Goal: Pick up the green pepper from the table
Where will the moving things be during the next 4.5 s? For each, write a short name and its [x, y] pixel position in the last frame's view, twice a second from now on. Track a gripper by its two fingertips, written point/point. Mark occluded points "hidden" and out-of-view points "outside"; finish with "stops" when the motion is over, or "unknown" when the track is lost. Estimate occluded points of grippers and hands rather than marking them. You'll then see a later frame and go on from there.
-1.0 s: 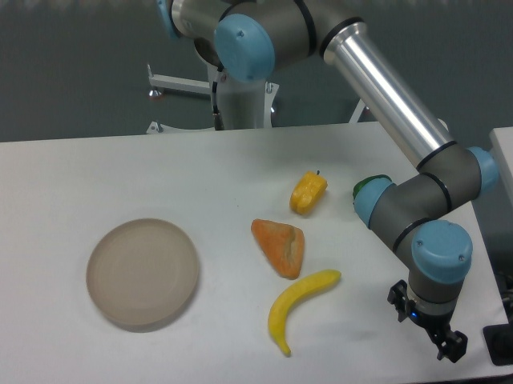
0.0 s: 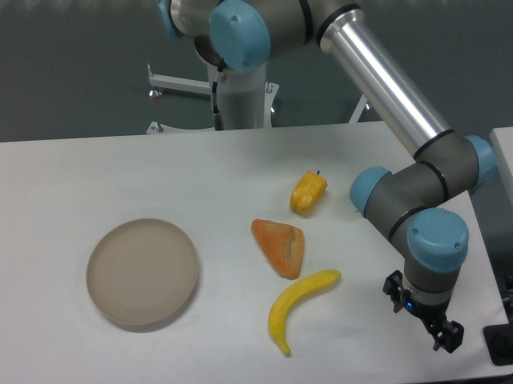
green pepper: hidden [374, 194] [374, 194] [374, 194] [374, 194] [374, 194] [374, 194] [372, 200] [368, 210] [364, 220]
gripper: [438, 345]/[401, 310] [439, 315]/[400, 282] [451, 254]/[407, 229] [443, 220]/[407, 191] [429, 205]/[401, 172] [416, 196]/[389, 164] [404, 201]/[378, 171] [394, 200]/[369, 169] [385, 195]/[371, 177] [389, 211]/[378, 200]

